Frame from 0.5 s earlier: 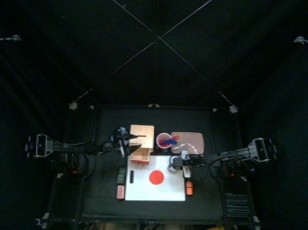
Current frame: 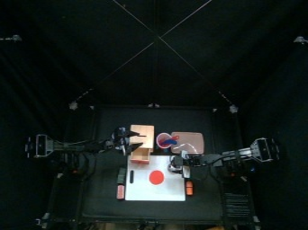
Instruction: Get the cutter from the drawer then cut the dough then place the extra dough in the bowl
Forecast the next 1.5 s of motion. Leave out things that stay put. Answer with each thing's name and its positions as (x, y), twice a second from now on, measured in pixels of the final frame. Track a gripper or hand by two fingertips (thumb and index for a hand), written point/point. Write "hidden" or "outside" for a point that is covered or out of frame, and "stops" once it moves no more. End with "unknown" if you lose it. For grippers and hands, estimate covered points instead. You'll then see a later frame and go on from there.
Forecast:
left gripper: (143, 143)/(140, 134) (135, 135)/(144, 126) (136, 132)/(143, 128) (136, 131)/(142, 128)
right gripper: (170, 160)/(169, 170) (155, 164)/(156, 174) (144, 172)/(144, 182) (142, 167)/(141, 177)
hand on the left: outside (106, 227)/(108, 219) (107, 222)/(110, 213) (107, 223)/(111, 213)

